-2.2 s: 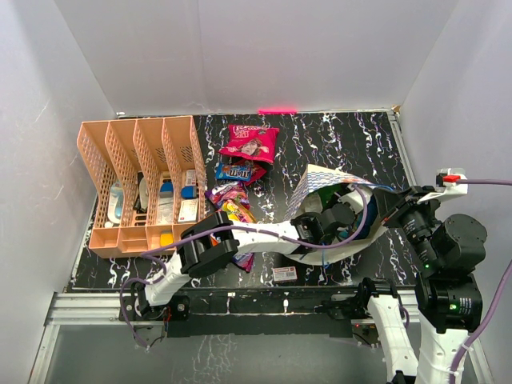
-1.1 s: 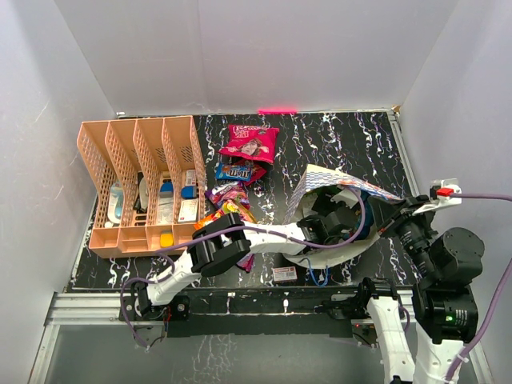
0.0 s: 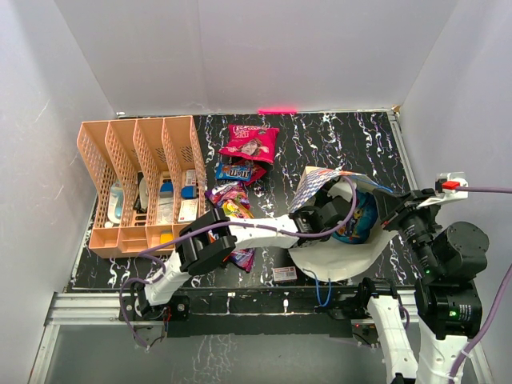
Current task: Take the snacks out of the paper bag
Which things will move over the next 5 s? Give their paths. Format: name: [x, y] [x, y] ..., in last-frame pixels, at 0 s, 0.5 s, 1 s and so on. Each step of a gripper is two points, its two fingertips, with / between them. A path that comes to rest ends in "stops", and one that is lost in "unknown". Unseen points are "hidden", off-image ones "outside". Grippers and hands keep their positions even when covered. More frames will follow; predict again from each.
checkered paper bag: [342, 222] [338, 219] [336, 216] [341, 220] [349, 220] [353, 214] [356, 207] [358, 200] [352, 203] [342, 215] [337, 230]
green snack packet: hidden hidden hidden hidden [335, 203] [352, 197] [336, 168] [295, 125] [246, 127] [216, 138] hidden
large blue snack bag: [354, 218] [355, 218] [355, 216] [354, 221] [356, 226] [358, 225] [361, 223] [365, 220] [366, 220] [359, 225] [349, 230]
robot's left gripper: [328, 197]/[341, 202] [320, 196]/[344, 205] [328, 197]/[336, 199] [331, 203]/[334, 204] [337, 211]/[339, 212] [350, 208]/[351, 209] [349, 185]/[349, 186] [300, 141]/[301, 141] [244, 139]/[244, 139] [235, 158]/[235, 158] [236, 178]/[236, 178]
robot's right gripper: [377, 186]/[377, 186] [377, 186]/[378, 186] [378, 186]/[378, 186] [380, 184]/[381, 184] [387, 175]/[387, 176] [397, 149]/[398, 149] [407, 136]/[408, 136] [415, 118]/[415, 118] [353, 158]/[353, 158] [351, 199]/[352, 198] [371, 200]/[371, 200]

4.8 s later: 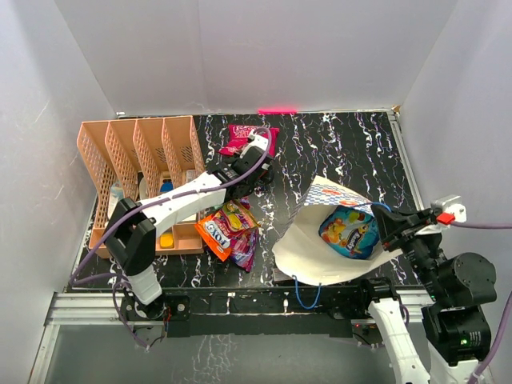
large blue snack bag: [350, 231] [349, 229] [348, 230] [348, 229] [350, 231] [348, 231] [350, 232] [350, 230] [350, 229] [347, 232] [338, 246]
robot's left gripper: [235, 175]/[235, 175] [233, 183]/[236, 184] [249, 157]/[269, 166] [314, 218]/[323, 234] [336, 240]/[339, 244] [335, 232]/[345, 244] [331, 208]/[351, 228] [336, 210]/[353, 228] [346, 219]/[346, 219] [336, 223]/[336, 223] [334, 230]/[334, 230]
robot's right gripper: [373, 201]/[374, 201] [369, 201]/[369, 200] [352, 206]/[353, 206] [359, 200]/[360, 199] [366, 198]/[366, 198] [365, 199]/[366, 199] [364, 200]/[365, 199] [363, 200]/[364, 200] [364, 200]/[365, 199] [366, 199]/[366, 199] [375, 194]/[376, 194]

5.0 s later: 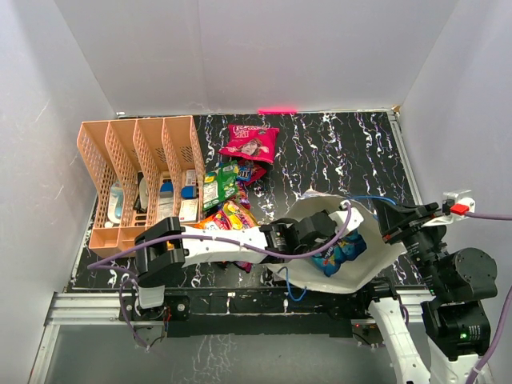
checkered paper bag: [339, 242] [341, 230] [346, 220] [357, 216] [360, 211] [360, 209] [362, 209] [371, 208] stops
large blue snack bag: [338, 246] [349, 240] [356, 215] [346, 164] [332, 111] [236, 124] [234, 162] [230, 183] stops
robot's left gripper: [334, 230]/[334, 230] [345, 223]/[345, 223] [356, 202]/[356, 202] [362, 165]/[362, 165] [333, 97]/[333, 97] [240, 112]/[240, 112] [221, 150]/[221, 150] [212, 158]/[233, 161] [214, 108]/[247, 115] [166, 81]/[203, 96] [163, 68]/[204, 84]
robot's right gripper: [375, 194]/[376, 194] [380, 171]/[381, 171] [385, 160]/[386, 160] [398, 155]/[398, 155] [400, 154]/[401, 155] [414, 153]/[416, 154] [412, 157]/[420, 160] [423, 134]/[466, 147] [417, 157]/[461, 160] [435, 155]/[483, 154] [421, 129]/[468, 132]

